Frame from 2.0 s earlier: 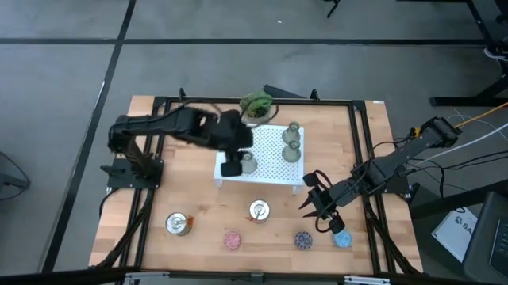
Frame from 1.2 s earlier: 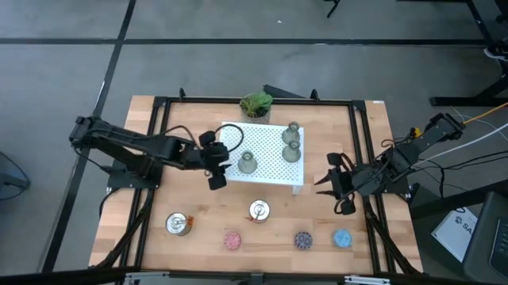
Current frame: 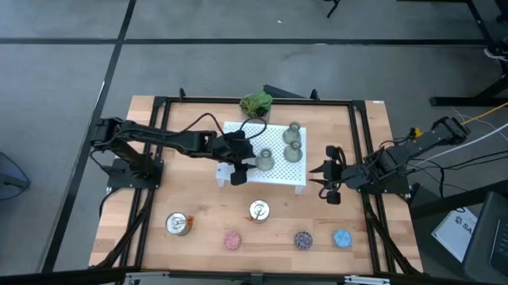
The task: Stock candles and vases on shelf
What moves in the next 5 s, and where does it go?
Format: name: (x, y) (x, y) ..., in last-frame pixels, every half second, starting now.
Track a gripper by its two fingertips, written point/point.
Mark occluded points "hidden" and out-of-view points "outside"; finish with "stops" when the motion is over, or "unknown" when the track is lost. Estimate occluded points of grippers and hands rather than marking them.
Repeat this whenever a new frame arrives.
green glass vase: (265, 160) (268, 161) (271, 161) (275, 158) (278, 159) (283, 162) (284, 165) (287, 168) stops
robot's left gripper: (256, 158)/(256, 167) (261, 159)/(260, 169) (265, 158)/(264, 168) (268, 154)/(268, 164) (274, 159)/(273, 168) (275, 162)/(274, 171) (279, 162)/(277, 171) (281, 167)/(280, 177) (283, 169)/(282, 179) (280, 171)/(279, 181) (267, 173)/(265, 184)
robot's right gripper: (310, 180)/(310, 173) (308, 173)/(308, 167) (306, 168)/(306, 162) (305, 170)/(306, 164) (305, 170)/(305, 163) (308, 161)/(309, 155) (305, 157)/(306, 151) (302, 157)/(303, 151) (299, 158)/(299, 152) (301, 160)/(301, 153) (308, 168)/(308, 161)

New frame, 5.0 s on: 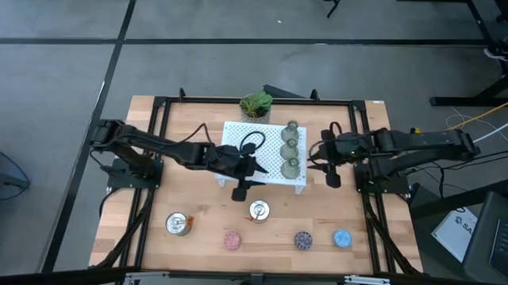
robot's left gripper: (267, 173)/(265, 184) (246, 176)/(245, 186) (236, 175)/(236, 185) (236, 166)/(237, 176) (237, 158)/(239, 167) (238, 155)/(240, 164) (238, 157)/(240, 166) (241, 159)/(242, 169) (240, 136)/(243, 146) (228, 103)/(235, 112) (231, 98)/(237, 108)
robot's right gripper: (308, 168)/(308, 161) (317, 188)/(316, 181) (320, 218)/(316, 212) (321, 208)/(317, 202) (319, 189)/(316, 183) (319, 185)/(316, 178) stops

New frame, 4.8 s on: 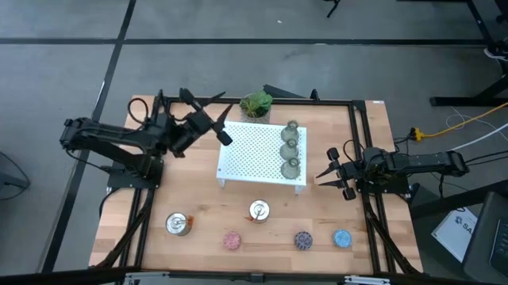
robot's left gripper: (227, 92)/(235, 101) (233, 104)/(239, 113) (242, 138)/(244, 149) (243, 173)/(242, 183) (247, 190)/(244, 201) (245, 199)/(240, 216) (237, 212)/(230, 229) (236, 222)/(229, 238) (237, 233)/(229, 247) stops

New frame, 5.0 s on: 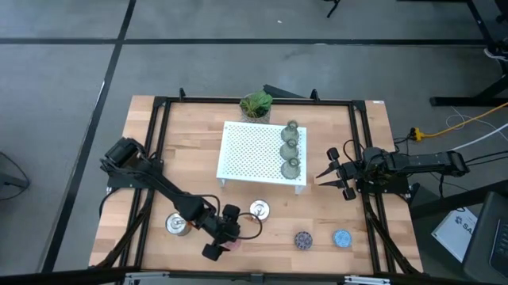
pink candle tin: (232, 240) (229, 238) (229, 237) (234, 236) (241, 211) (251, 175) (261, 138) (268, 135) (264, 135) stops
robot's left gripper: (239, 232)/(230, 251) (239, 230)/(230, 248) (239, 232)/(232, 246) (240, 231)/(233, 246) (245, 206)/(240, 223) (255, 163)/(253, 178) (262, 132)/(264, 147) (268, 128)/(269, 142) (265, 128)/(266, 143) (264, 126)/(264, 144) (264, 120)/(265, 140)

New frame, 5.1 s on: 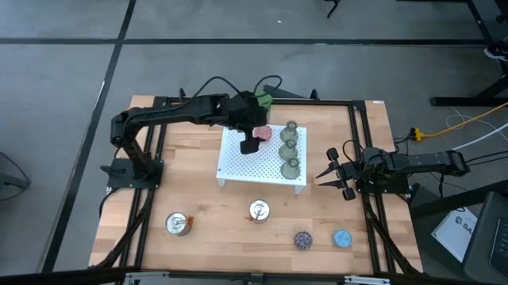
robot's left gripper: (264, 120)/(265, 140) (261, 128)/(262, 150) (260, 168)/(261, 192) (244, 194)/(246, 219) (238, 199)/(242, 221) (248, 201)/(249, 222) (252, 198)/(254, 220) (254, 193)/(256, 214) (256, 197)/(258, 218) (257, 200)/(257, 222) (255, 203)/(254, 227)

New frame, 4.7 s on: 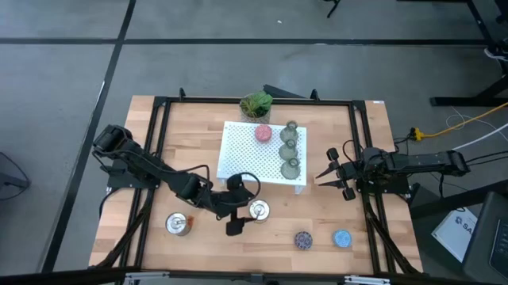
candle jar with silver lid: (259, 211) (259, 211) (259, 211) (258, 210) (258, 210) (258, 210) (258, 210) (257, 211) (256, 209) (252, 205) (248, 197)
robot's left gripper: (255, 198)/(256, 220) (256, 200)/(257, 223) (259, 197)/(263, 219) (259, 199)/(260, 221) (260, 198)/(260, 220) (260, 199)/(260, 221) (259, 200)/(259, 219) (257, 202)/(259, 221) (256, 200)/(258, 219) (252, 195)/(255, 215) (245, 189)/(248, 210)

